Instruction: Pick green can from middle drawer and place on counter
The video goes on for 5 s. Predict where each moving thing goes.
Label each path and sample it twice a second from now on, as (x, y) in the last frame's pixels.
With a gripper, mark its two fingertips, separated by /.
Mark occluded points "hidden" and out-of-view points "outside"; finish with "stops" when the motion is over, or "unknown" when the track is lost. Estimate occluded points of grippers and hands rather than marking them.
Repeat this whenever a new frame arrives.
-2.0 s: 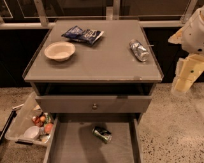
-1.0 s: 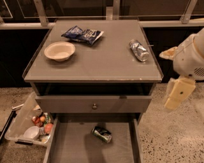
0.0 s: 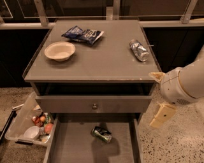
robot gripper: (149, 74)/(151, 127) (140, 85)/(140, 135) (131, 96)/(130, 143) (125, 105)/(121, 148) (123, 108)/(119, 150) (121, 110)/(117, 151) (119, 115)/(113, 153) (117, 118)/(110, 154) (114, 121)/(105, 155) (111, 123)/(101, 154) (110, 124)/(98, 152)

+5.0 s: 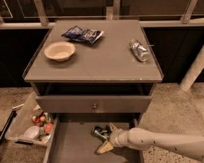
green can: (102, 134) (102, 134) (101, 135) (101, 135) (101, 135) (102, 135) (102, 135) (104, 133) (105, 126) (106, 115) (107, 107)
robot gripper: (110, 124)/(98, 152) (109, 125)/(98, 149) (105, 130)/(99, 143) (105, 130)/(100, 142) (105, 130)/(100, 141) (105, 129)/(100, 141) (106, 129)/(102, 142) (107, 127)/(104, 142) (108, 119)/(105, 135) (109, 106)/(107, 124) (111, 99)/(109, 117)

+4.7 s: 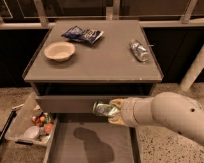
green can: (107, 110) (107, 106) (111, 90) (114, 75) (115, 70) (116, 60) (113, 50) (110, 45) (109, 45) (109, 46) (109, 49)
robot gripper: (110, 102)/(108, 120) (111, 97)/(109, 116) (114, 81)/(112, 101) (117, 66)/(115, 87) (118, 61)/(116, 82) (119, 52)/(117, 72) (117, 42)/(114, 60) (114, 37)/(110, 53) (113, 37)/(109, 52) (113, 39)/(109, 52) (113, 42)/(110, 55)

